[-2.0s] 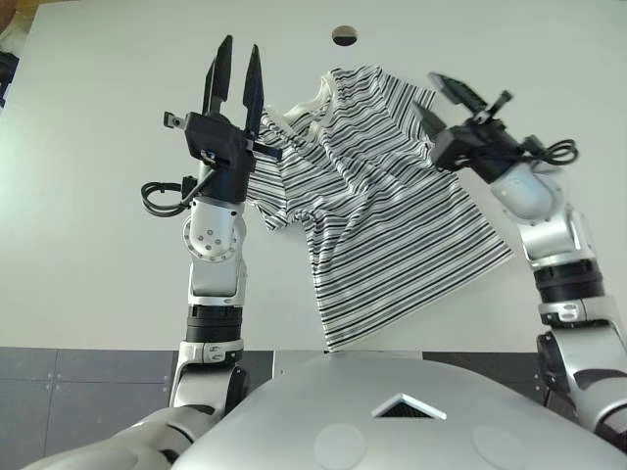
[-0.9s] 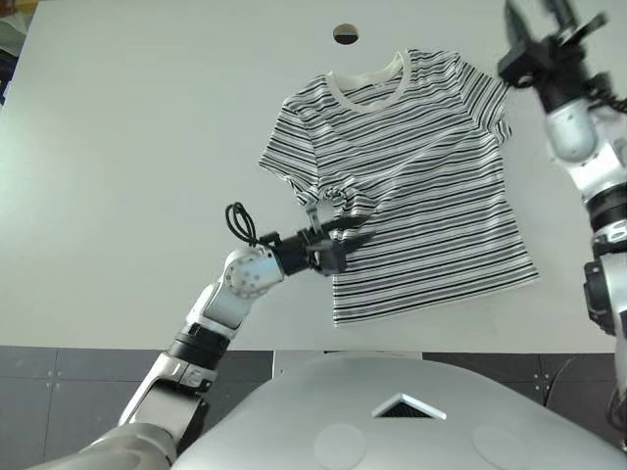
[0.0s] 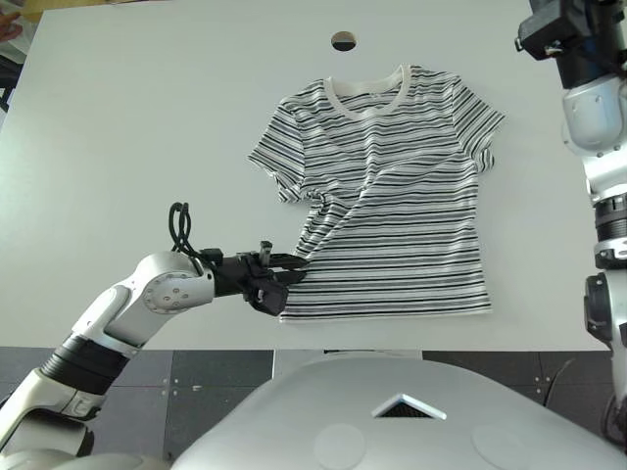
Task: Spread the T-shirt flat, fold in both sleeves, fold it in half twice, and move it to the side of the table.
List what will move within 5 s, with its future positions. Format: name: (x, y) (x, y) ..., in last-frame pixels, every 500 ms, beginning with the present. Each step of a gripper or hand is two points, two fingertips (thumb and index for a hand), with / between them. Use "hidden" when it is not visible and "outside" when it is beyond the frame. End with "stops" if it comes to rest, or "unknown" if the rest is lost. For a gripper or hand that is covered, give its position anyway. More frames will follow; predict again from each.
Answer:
left gripper: (307, 274)/(311, 261) (309, 263)/(310, 250) (257, 179)/(269, 184) (247, 158)/(263, 160) (248, 150)/(256, 150) (245, 142)/(251, 141) (267, 126)/(273, 125) (296, 113)/(302, 111) (324, 112)/(330, 110) (342, 97)/(352, 94) (282, 45)/(317, 43)
right gripper: (524, 0)/(575, 0) (503, 0)/(554, 0) (493, 0)/(543, 0) (485, 0)/(534, 0) (481, 1)/(527, 0) (480, 1)/(526, 0) (479, 3)/(524, 0) (478, 5)/(522, 0) (480, 7)/(523, 0) (489, 28)/(525, 14) (495, 88)/(514, 73)

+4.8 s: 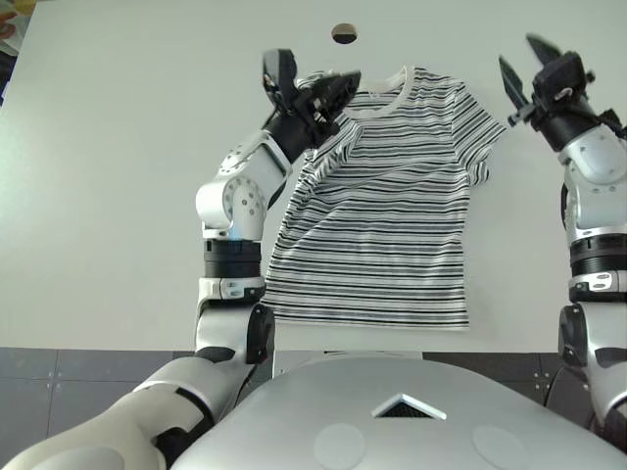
black-and-white striped T-shirt: (377, 200) (377, 200) (378, 199) (378, 199) (375, 201) (371, 203) (370, 204) (370, 204) (371, 204) (371, 208) (370, 221)
left gripper: (343, 75)/(361, 71) (191, 0)/(251, 0) (187, 0)/(246, 0) (186, 0)/(244, 0) (192, 0)/(249, 0) (189, 0)/(247, 0) (224, 69)/(262, 94) (250, 205)/(268, 205) (271, 297)/(279, 280) (290, 311)/(296, 306) (297, 322)/(301, 317)
right gripper: (499, 56)/(526, 34) (489, 135)/(496, 130) (489, 126)/(495, 122) (484, 116)/(490, 112) (451, 108)/(457, 103) (410, 129)/(417, 122) (458, 183)/(466, 165) (467, 249)/(473, 253) (457, 298)/(462, 314) (446, 317)/(452, 322) (454, 309)/(459, 317)
human hand: (16, 28)/(17, 14) (18, 27)/(19, 14) (17, 28)/(18, 14) (17, 28)/(18, 14) (18, 27)/(19, 13) (18, 27)/(19, 14) (19, 28)/(20, 15) (23, 32)/(24, 19) stops

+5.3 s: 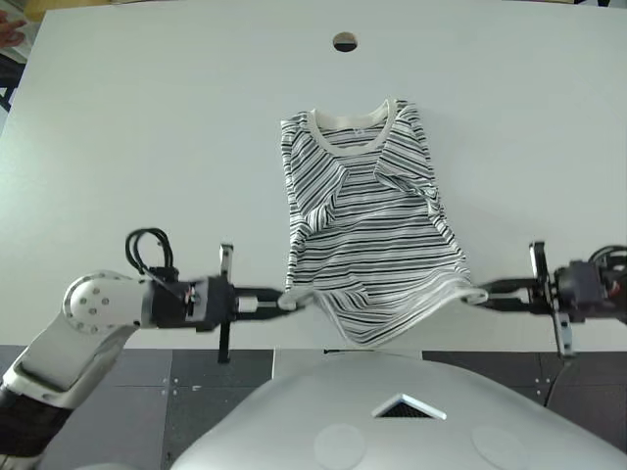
black-and-white striped T-shirt: (367, 223) (367, 179) (364, 175) (360, 171) (357, 166) (365, 192) (370, 208) (369, 208) (369, 210) (369, 210) (368, 221)
left gripper: (302, 306)/(301, 298) (288, 148)/(284, 140) (294, 168)/(292, 158) (300, 188)/(300, 176) (307, 209)/(309, 194) (333, 169)/(336, 160) (332, 144)/(334, 131) (299, 191)/(301, 165) (295, 264)/(301, 242) (314, 267)/(320, 257) (319, 284)/(326, 279)
right gripper: (464, 289)/(466, 300) (443, 141)/(447, 129) (431, 136)/(433, 135) (419, 132)/(419, 142) (407, 127)/(405, 148) (384, 201)/(389, 219) (393, 236)/(398, 259) (434, 234)/(435, 267) (435, 254)/(439, 281) (415, 259)/(422, 270) (411, 274)/(419, 280)

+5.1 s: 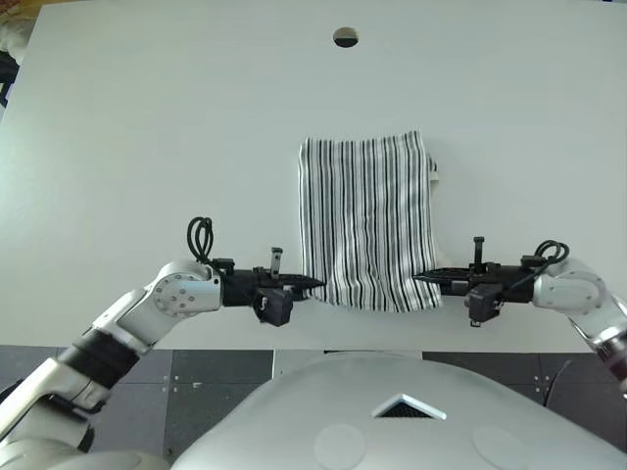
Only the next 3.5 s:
black-and-white striped T-shirt: (367, 223) (366, 246) (359, 223) (351, 210) (348, 201) (495, 178) (592, 165) (591, 164)
left gripper: (319, 288)/(326, 284) (306, 289)/(305, 275) (290, 217)/(290, 214) (270, 169)/(277, 182) (241, 138)/(251, 145) (230, 125)/(241, 130) (185, 62)/(210, 65) (140, 0)/(178, 0)
right gripper: (411, 277)/(419, 283) (429, 264)/(442, 278) (417, 207)/(425, 207) (417, 161)/(426, 140) (369, 161)/(375, 164) (496, 163)/(495, 183) outside outside

